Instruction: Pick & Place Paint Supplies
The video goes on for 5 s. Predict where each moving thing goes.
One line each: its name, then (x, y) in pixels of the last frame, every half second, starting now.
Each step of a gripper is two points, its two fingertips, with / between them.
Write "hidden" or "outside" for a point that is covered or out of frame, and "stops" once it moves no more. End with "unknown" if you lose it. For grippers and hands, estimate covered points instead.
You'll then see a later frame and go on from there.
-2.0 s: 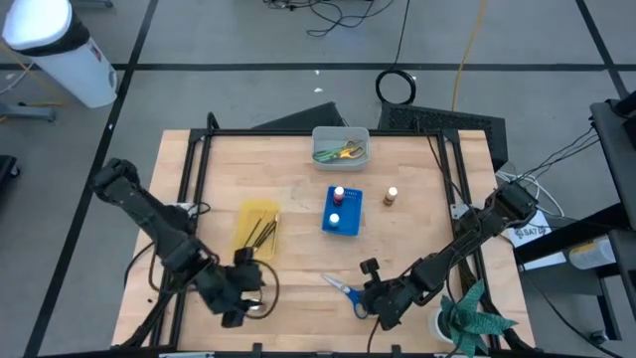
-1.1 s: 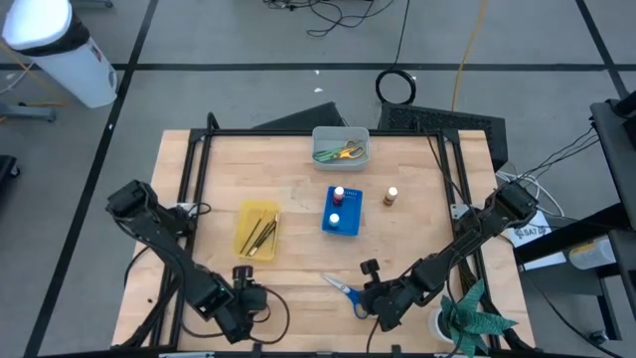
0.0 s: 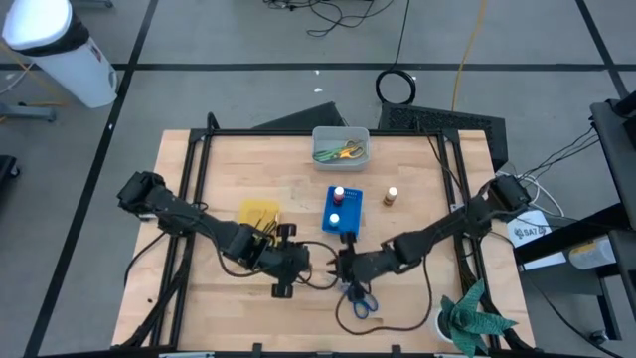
red-brown paint bottle with white cap: (306, 271) (315, 268) (321, 265) (327, 263) (333, 261) (337, 263) (340, 263) (341, 259) (339, 252) stops
robot's left gripper: (304, 258)/(303, 268) (313, 262)/(311, 272) (320, 259)/(318, 268) (320, 252)/(317, 272) (329, 235)/(330, 268) (351, 242)/(351, 273) (350, 251)/(349, 272) (337, 248)/(335, 266) (341, 240)/(339, 259) (342, 247)/(340, 257) (345, 239)/(343, 261)
robot's right gripper: (327, 270)/(326, 264) (314, 274)/(311, 253) (315, 274)/(313, 258) (320, 270)/(319, 261) (326, 261)/(325, 251) (327, 263)/(327, 253) (330, 262)/(330, 252) (334, 261)/(335, 251) (327, 254)/(328, 244) stops

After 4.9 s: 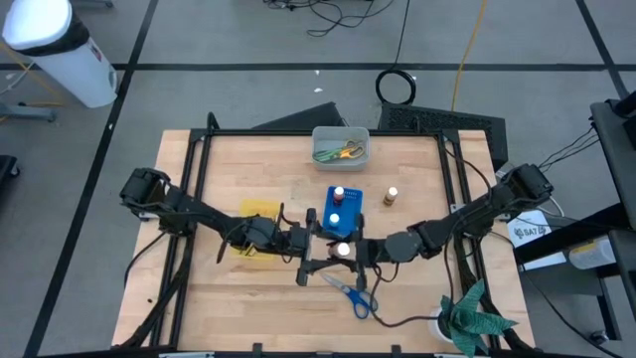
red-brown paint bottle with white cap: (341, 250) (341, 247) (339, 243) (337, 240) (338, 237) (338, 237) (342, 237) (360, 238) (372, 238) (373, 235) (375, 233)
robot's left gripper: (345, 239)/(343, 262) (344, 245)/(343, 255) (339, 241)/(338, 250) (340, 235)/(340, 244) (341, 234)/(341, 243) (341, 234)/(341, 243) (339, 229)/(339, 244) (335, 224)/(335, 245) stops
robot's right gripper: (326, 254)/(326, 243) (326, 253)/(326, 241) (348, 240)/(349, 226) (343, 253)/(342, 229) (336, 239)/(336, 223) (341, 239)/(341, 229) (345, 230)/(345, 222) (357, 205)/(357, 205) (373, 224)/(374, 218) (374, 232)/(377, 218) (379, 240)/(380, 232)

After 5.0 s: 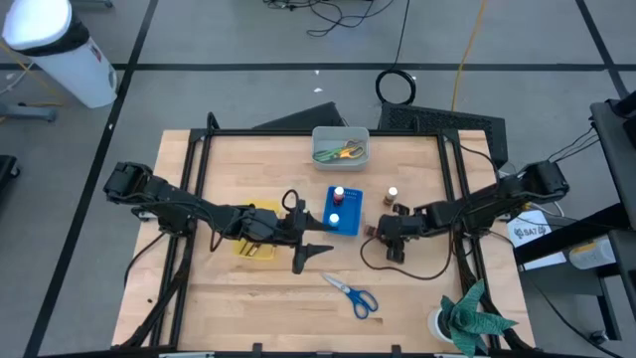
red-brown paint bottle with white cap: (375, 233) (364, 265) (360, 279) (361, 278) (363, 277) (362, 267) (359, 257) (359, 255) (358, 233) (356, 206) hidden
robot's left gripper: (333, 229)/(334, 247) (342, 259)/(341, 279) (351, 274)/(349, 293) (353, 279)/(352, 291) (352, 278)/(351, 287) (358, 270)/(355, 279) (356, 260)/(354, 269) (356, 260)/(354, 268) (351, 246)/(347, 266) (337, 227)/(333, 248) (331, 224)/(326, 246)
robot's right gripper: (379, 240)/(380, 232) (371, 271)/(370, 262) (358, 286)/(356, 276) (361, 286)/(359, 277) (368, 290)/(364, 275) (386, 254)/(388, 239) (364, 259)/(362, 244) (363, 258)/(362, 250) (368, 242)/(367, 233) (362, 205)/(364, 198) (355, 198)/(357, 192)

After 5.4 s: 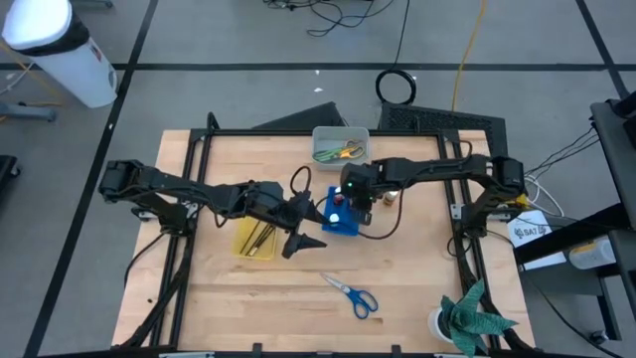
ochre paint bottle with white cap: (391, 196) (391, 196) hidden hidden hidden hidden (375, 201) (361, 215) (352, 219) hidden (345, 222)
robot's right gripper: (354, 202)/(355, 196) (352, 204)/(355, 192) (380, 184)/(385, 172) (391, 187)/(397, 175) (389, 194)/(395, 182) (390, 191)/(393, 184) (382, 193)/(384, 187) (363, 210)/(365, 203) (352, 215)/(353, 208) (349, 219)/(350, 212) (345, 222)/(346, 211)

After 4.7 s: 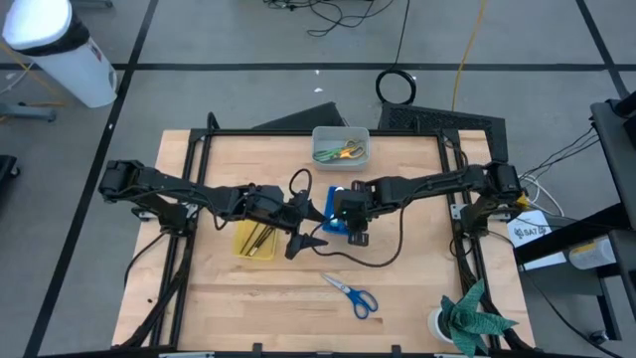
blue-handled scissors: (354, 295) (354, 295) (354, 295) (354, 295) (354, 295) (356, 297) (358, 299) (357, 302) (356, 299) (350, 283) (348, 282)
robot's left gripper: (330, 221)/(328, 243) (327, 225)/(326, 246) (334, 269)/(328, 291) (330, 282)/(329, 288) (327, 276)/(327, 277) (325, 277)/(325, 278) stops
robot's right gripper: (348, 220)/(349, 214) (346, 221)/(347, 209) (352, 244)/(350, 231) (359, 289)/(355, 279) (357, 299)/(354, 291) (360, 297)/(357, 289) (372, 311)/(369, 302) (376, 328)/(369, 314) (373, 322)/(367, 312) (368, 298)/(364, 288) (366, 296)/(363, 286)

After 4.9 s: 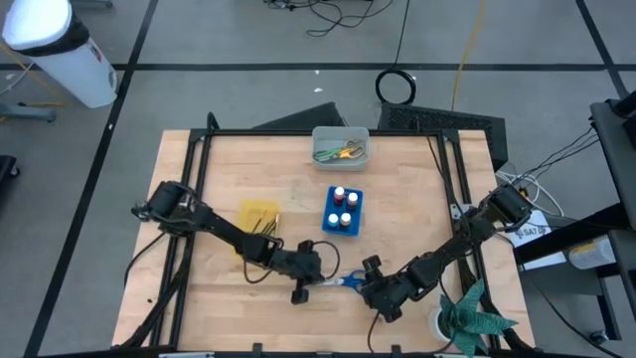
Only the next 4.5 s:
robot's left gripper: (325, 279)/(325, 280) (321, 281)/(321, 282) (322, 285)/(322, 286) (323, 298)/(323, 298) (322, 294)/(322, 294) (320, 292)/(320, 292) (319, 292)/(319, 292) (319, 292)/(319, 292) (320, 291)/(320, 291) (324, 293)/(324, 294)
robot's right gripper: (367, 296)/(363, 286) (365, 295)/(362, 285) (364, 293)/(361, 283) (363, 293)/(360, 282) (363, 291)/(360, 281) (372, 278)/(373, 268) (375, 279)/(378, 273) (367, 287)/(369, 282) stops

